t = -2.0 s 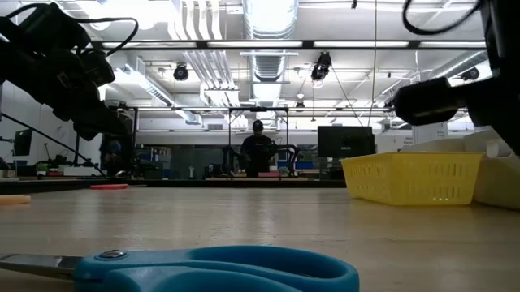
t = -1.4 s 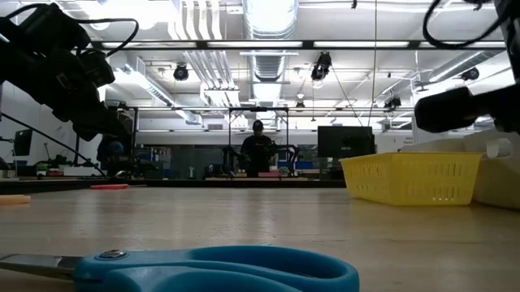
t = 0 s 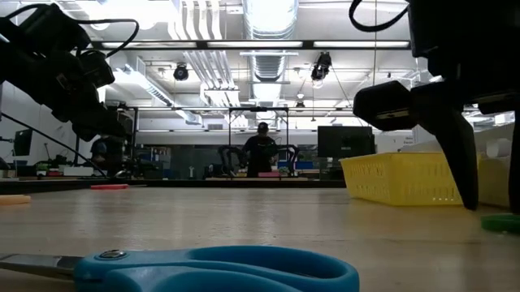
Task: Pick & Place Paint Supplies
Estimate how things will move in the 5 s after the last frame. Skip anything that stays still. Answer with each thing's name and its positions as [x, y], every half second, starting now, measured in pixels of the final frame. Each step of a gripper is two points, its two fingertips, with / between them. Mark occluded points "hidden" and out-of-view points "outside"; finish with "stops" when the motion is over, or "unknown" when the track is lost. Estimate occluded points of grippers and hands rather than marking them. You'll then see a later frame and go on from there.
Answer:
green scissors: [512, 223] [513, 224] [515, 225] [498, 196] [452, 121] [406, 47] [396, 85] [396, 150] [402, 187] [402, 193] hidden
robot's right gripper: [514, 214]/[478, 210] outside/[490, 227] [506, 231]/[505, 231] [459, 211]/[458, 211] [375, 152]/[375, 152] [353, 66]/[353, 67] [371, 91]/[371, 91] [385, 154]/[385, 154] [391, 165]/[391, 165] [389, 165]/[393, 165] [366, 136]/[370, 136]

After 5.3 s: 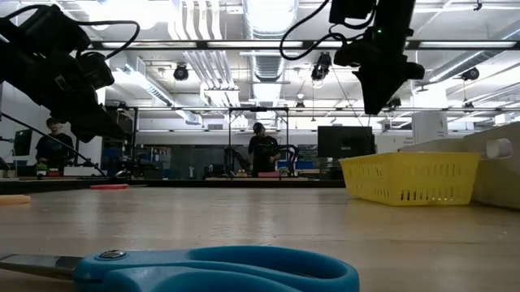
pink scissors: hidden hidden hidden hidden hidden hidden hidden hidden [379, 144] [366, 113] [374, 121]
robot's right gripper: [369, 115]/[373, 115] [378, 118]/[382, 118] [391, 143]/[395, 143] [396, 182]/[400, 181] [390, 183]/[394, 182] [394, 194]/[398, 193] [389, 191]/[389, 191] [385, 185]/[385, 185] [363, 147]/[363, 147] [343, 100]/[343, 100] [343, 80]/[343, 80]

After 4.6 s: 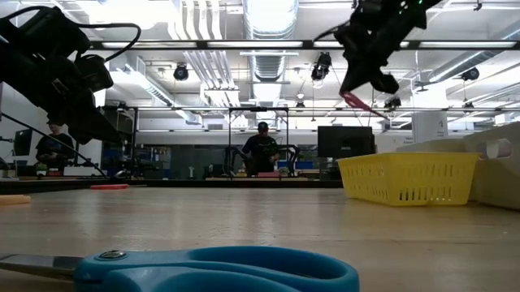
pink scissors: [362, 105] [376, 125] [390, 145] [395, 174] hidden hidden hidden hidden hidden hidden hidden
robot's right gripper: [341, 92]/[341, 92] [344, 83]/[344, 83] [358, 123]/[358, 123] [361, 161]/[361, 161] [360, 165]/[367, 167] [348, 145]/[356, 148] [297, 86]/[302, 91] [259, 87]/[263, 92] [277, 80]/[282, 92] [270, 211]/[277, 213] [276, 200]/[284, 201]

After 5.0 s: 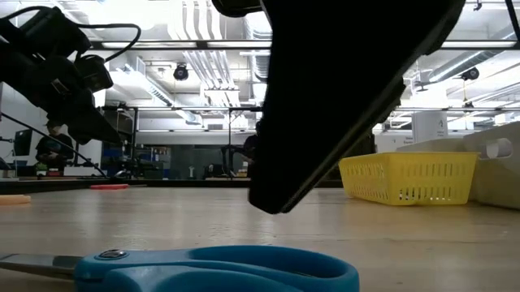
blue scissors: [187, 271] [187, 271] [193, 270] [201, 265] [206, 247] [193, 116] hidden hidden [388, 73] [392, 108] [398, 143]
robot's right gripper: [276, 200]/[284, 201] [283, 223]/[294, 220] [298, 260]/[307, 249] [311, 261]/[314, 257] [310, 255]/[310, 255] [284, 144]/[285, 144] [293, 4]/[293, 5] outside [401, 47]/[401, 47] [423, 112]/[423, 112] [425, 153]/[426, 153]

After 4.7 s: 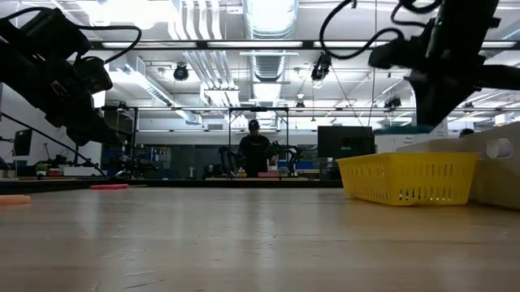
blue scissors: [395, 131] [400, 151] [406, 171] [410, 188] [410, 191] hidden hidden hidden hidden hidden hidden
robot's right gripper: [423, 131]/[424, 131] [422, 161]/[423, 161] [425, 168]/[425, 168] [418, 167]/[427, 168] [404, 157]/[416, 158] [343, 110]/[351, 113] [293, 63]/[297, 69] [303, 54]/[305, 59] stops

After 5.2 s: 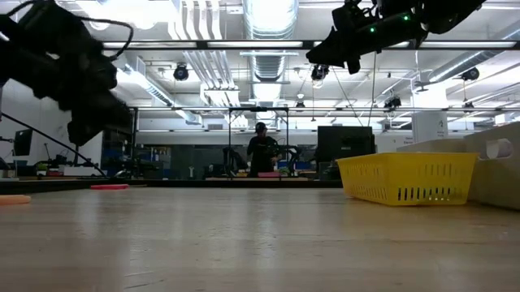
orange scissors: [8, 200] [8, 200] [8, 200] [8, 200] [8, 200] [8, 200] [8, 200] [5, 200] [14, 195] [84, 167] [193, 122]
robot's left gripper: [130, 126]/[130, 120] [102, 107]/[106, 98] [56, 98]/[61, 92] [8, 127]/[18, 125] [11, 161]/[20, 161] [17, 186]/[26, 186] [1, 202]/[10, 204] [13, 205]/[20, 206] [19, 204]/[19, 204] [115, 160]/[115, 159] [222, 99]/[222, 98]

